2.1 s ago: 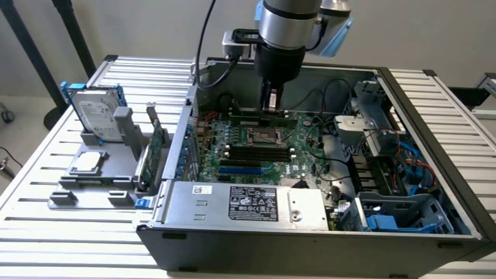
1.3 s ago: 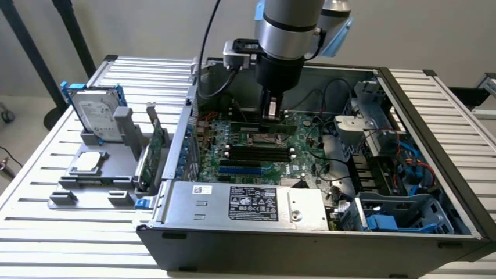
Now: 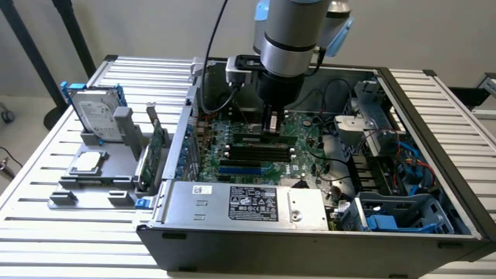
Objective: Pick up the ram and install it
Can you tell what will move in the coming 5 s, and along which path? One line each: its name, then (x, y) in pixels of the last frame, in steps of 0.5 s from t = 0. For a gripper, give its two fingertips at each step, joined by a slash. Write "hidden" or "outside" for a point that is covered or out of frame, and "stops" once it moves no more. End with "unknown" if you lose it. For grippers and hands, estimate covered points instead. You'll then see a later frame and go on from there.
green RAM stick: (265, 139) (264, 143) (263, 146) (262, 148) stops
gripper: (264, 141)/(264, 142) (264, 144)/(264, 146) (264, 147)/(264, 149) (263, 149)/(263, 151) stops

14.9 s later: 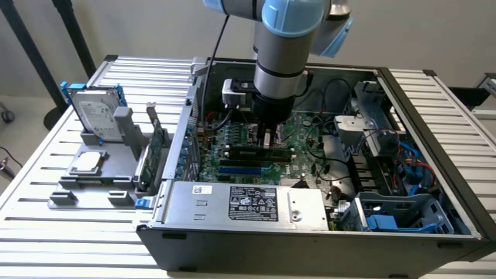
gripper: (260, 154)/(260, 156) (260, 153)/(260, 158) (261, 145)/(261, 152) (262, 144)/(261, 149) (261, 146)/(261, 146) stops

